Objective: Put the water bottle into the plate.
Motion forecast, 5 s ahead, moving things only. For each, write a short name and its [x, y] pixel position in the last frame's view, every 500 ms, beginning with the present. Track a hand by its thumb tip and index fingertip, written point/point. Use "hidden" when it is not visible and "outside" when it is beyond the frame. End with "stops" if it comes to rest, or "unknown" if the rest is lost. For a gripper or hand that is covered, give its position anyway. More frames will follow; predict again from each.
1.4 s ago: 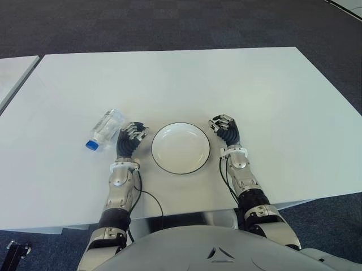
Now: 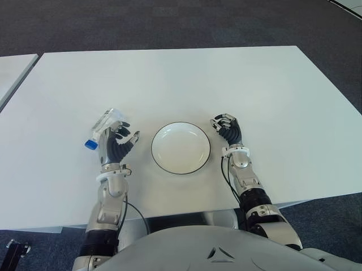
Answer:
clear water bottle with blue cap: [105, 129] [105, 129] [105, 129] [105, 129] [105, 128] [107, 123] [108, 119] [108, 117] [109, 117] [110, 117] [113, 116]
left robot hand: [139, 132]/[130, 125] [130, 126]/[109, 111] [121, 120]/[88, 98] [120, 119]/[87, 96] [126, 120]/[98, 100] [128, 119]/[104, 100] [131, 119]/[108, 100] [126, 123]/[109, 107] [127, 124]/[110, 107] [128, 124]/[111, 107] [131, 123]/[114, 106]

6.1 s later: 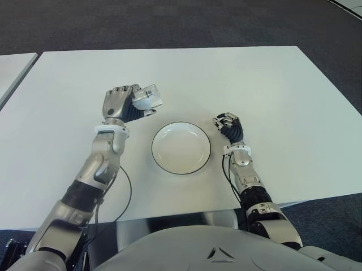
clear water bottle with blue cap: [133, 102] [151, 115] [169, 128] [175, 140] [178, 143] [177, 140] [177, 137] [178, 135] [180, 135] [181, 135] [182, 138]
left robot hand: [156, 111]/[139, 88] [171, 126]/[159, 101] [187, 141]/[179, 113] [190, 154]/[186, 128] [191, 156]/[188, 131] [190, 154]/[189, 127] [191, 152]/[192, 121] [192, 150]/[193, 117] [193, 147]/[193, 113] [194, 144]/[191, 109] [193, 140]/[186, 105]

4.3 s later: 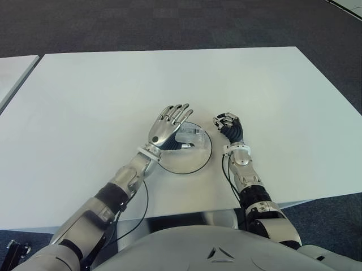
clear water bottle with blue cap: [181, 134] [182, 137] [182, 140] [184, 145] [185, 146] stops
left robot hand: [194, 145]/[192, 111] [193, 141]/[188, 106] [192, 137]/[182, 102] [186, 133]/[168, 100] [169, 131]/[153, 106] [152, 128]/[138, 112] [139, 128]/[127, 119] [142, 133]/[134, 128] [142, 133]/[134, 131] [143, 129]/[135, 124] [144, 126]/[136, 122]

